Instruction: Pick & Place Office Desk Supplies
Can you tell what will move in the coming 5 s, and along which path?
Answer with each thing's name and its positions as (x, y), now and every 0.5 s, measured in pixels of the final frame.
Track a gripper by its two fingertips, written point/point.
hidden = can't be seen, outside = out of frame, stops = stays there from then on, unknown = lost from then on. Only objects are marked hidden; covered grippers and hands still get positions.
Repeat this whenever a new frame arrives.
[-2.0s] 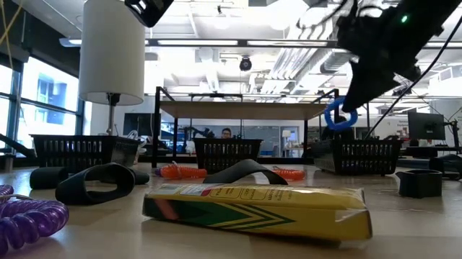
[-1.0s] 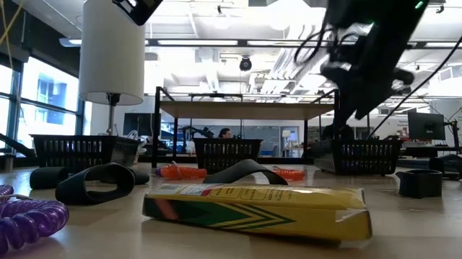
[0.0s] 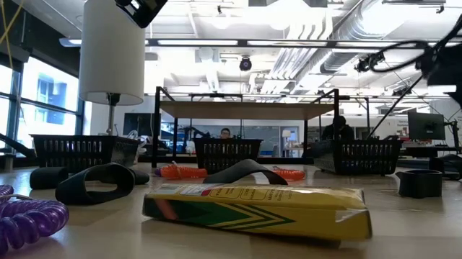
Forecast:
black rubber band: (448, 165) (448, 165) (448, 165) (448, 165) (448, 165) (421, 127) (376, 63) (349, 25) hidden hidden hidden
robot's left gripper: outside outside outside outside outside outside outside outside outside (234, 16)/outside (245, 23)/outside
robot's right gripper: outside (452, 166)/outside (438, 166)/(456, 165) (430, 166)/(447, 165) (431, 179)/(447, 175) (436, 177)/(437, 177) (436, 128)/(436, 128) outside outside outside outside

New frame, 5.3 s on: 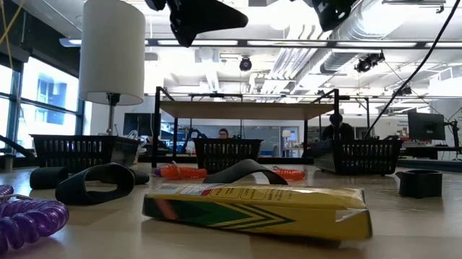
black rubber band: hidden hidden hidden hidden hidden hidden hidden (200, 39) (128, 83) (99, 118) (94, 129)
robot's left gripper: (247, 19)/outside (250, 5)/outside outside outside outside outside outside (232, 25)/(232, 25) (126, 83)/(126, 83) (100, 119)/(101, 119) (98, 121)/(98, 121)
robot's right gripper: outside outside outside outside outside outside (267, 3)/(263, 17) outside/(271, 15) (297, 2)/(282, 29) (298, 5)/(284, 33) (292, 12)/(280, 37)

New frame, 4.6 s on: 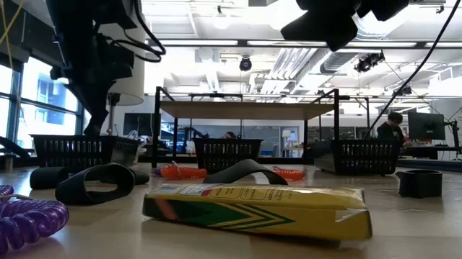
black rubber band: (96, 124) (94, 130) (91, 137) hidden hidden hidden hidden hidden hidden hidden hidden
robot's left gripper: (101, 120)/(101, 120) (98, 121)/(98, 121) (95, 120)/(100, 122) (94, 118)/(102, 121) (114, 92)/(115, 88) (114, 90)/(113, 86) (109, 89)/(106, 86) (110, 85)/(107, 81) stops
robot's right gripper: (298, 6)/(284, 33) (292, 12)/(280, 37) (295, 12)/(282, 38) (303, 5)/(286, 36) outside outside outside outside outside outside outside

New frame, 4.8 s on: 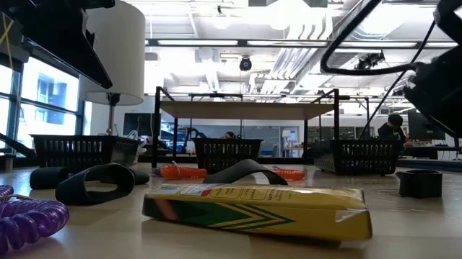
yellow item in clear packet: hidden (319, 43) (268, 59) (229, 98) (224, 129) (222, 153) stops
robot's left gripper: (111, 85)/(107, 81) (113, 83)/(110, 78) (120, 77)/(118, 69) (126, 74)/(125, 66) (129, 74)/(129, 66) (128, 74)/(127, 66) (124, 73)/(122, 65) (122, 74)/(120, 66) (128, 76)/(128, 68) stops
robot's right gripper: outside (386, 85)/(389, 94) (240, 57)/(241, 62) (225, 103)/(226, 105) (223, 118)/(229, 124) (212, 85)/(218, 94) outside/(225, 0) outside outside outside outside

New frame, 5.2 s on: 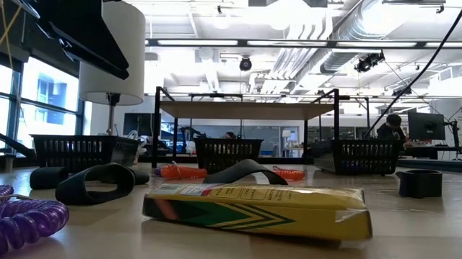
black rubber band: (420, 183) (420, 183) (420, 183) (420, 183) (420, 183) (397, 162) (368, 136) (332, 101) (293, 74) (281, 75) (277, 76)
robot's left gripper: (127, 75)/(127, 67) (128, 75)/(127, 67) (127, 75)/(127, 67) (128, 75)/(128, 66) (129, 75)/(129, 66) (131, 74)/(132, 65) (139, 67)/(139, 57) (194, 67)/(192, 65) (242, 63)/(240, 78) (262, 68)/(266, 67) (262, 70)/(267, 67)
robot's right gripper: outside outside outside/(418, 102) outside/(419, 150) outside/(415, 184) (436, 201)/(389, 189) (410, 190)/(403, 189) (324, 100)/(324, 100) (286, 84)/(286, 84) (278, 77)/(278, 77) (273, 81)/(273, 81)

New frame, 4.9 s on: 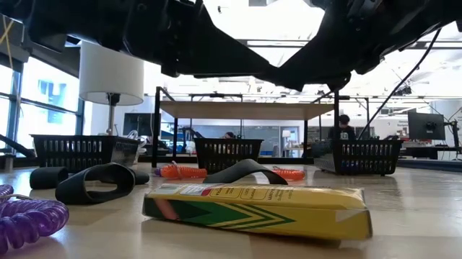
black rubber band: (277, 76) (276, 76) (276, 76) (242, 74) (152, 59) (107, 100) (96, 127) hidden hidden hidden hidden
robot's left gripper: (262, 69)/(267, 67) (263, 71)/(267, 70) (265, 72)/(265, 72) (241, 79)/(241, 79) (135, 48)/(135, 47) (87, 97)/(87, 97) (94, 114)/(95, 114) (94, 121)/(101, 121) (44, 95)/(35, 86) outside outside
robot's right gripper: (273, 81)/(273, 81) (274, 81)/(274, 81) (275, 80)/(275, 81) (294, 61)/(285, 82) (299, 60)/(288, 82) stops

